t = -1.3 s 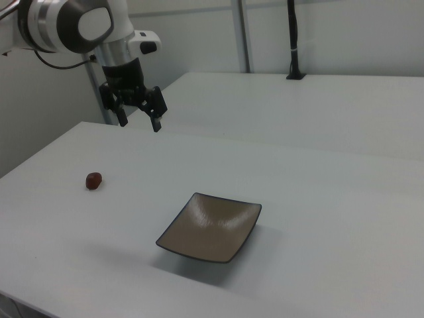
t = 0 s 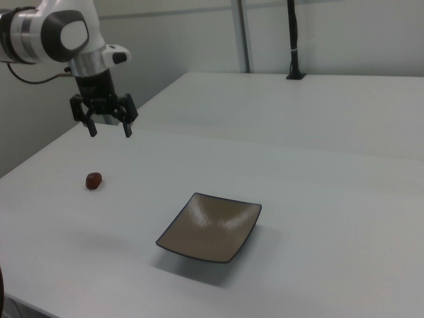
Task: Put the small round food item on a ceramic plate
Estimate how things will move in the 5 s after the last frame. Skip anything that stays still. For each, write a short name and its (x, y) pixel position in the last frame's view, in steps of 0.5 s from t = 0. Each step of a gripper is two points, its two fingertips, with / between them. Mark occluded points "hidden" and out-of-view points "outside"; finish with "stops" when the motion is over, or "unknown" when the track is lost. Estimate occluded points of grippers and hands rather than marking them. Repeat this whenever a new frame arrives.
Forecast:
small round reddish-brown food item: (94, 181) (94, 181) (94, 181) (94, 181) (94, 181) (94, 181) (95, 181) (95, 180) (95, 177) (97, 166) (102, 145)
gripper: (129, 135)/(97, 135) (114, 143)/(83, 143) (102, 141)/(74, 139) (104, 155)/(80, 153) (104, 168)/(81, 166) (106, 176)/(83, 174) (106, 179)/(86, 177) (102, 181)/(92, 180) (99, 181)/(96, 180) (99, 167)/(96, 167) (105, 144)/(103, 144)

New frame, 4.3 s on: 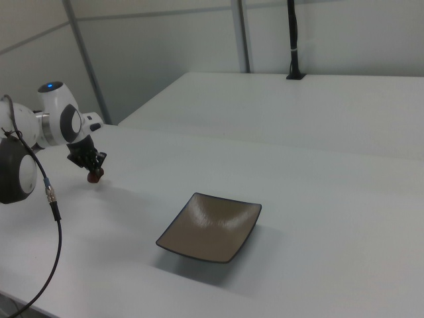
small round reddish-brown food item: (95, 175) (100, 154) (112, 140) (134, 142) (159, 167) (183, 192) (202, 213) (205, 221) (208, 229) stops
gripper: (98, 175)/(96, 174) (102, 152)/(100, 152) (112, 139)/(109, 139) (139, 143)/(136, 143) (172, 170)/(169, 169) (197, 195)/(194, 194) (207, 215)/(204, 215) (214, 227)/(211, 226) (222, 228)/(204, 225) (228, 226)/(198, 221) (206, 167)/(175, 161)

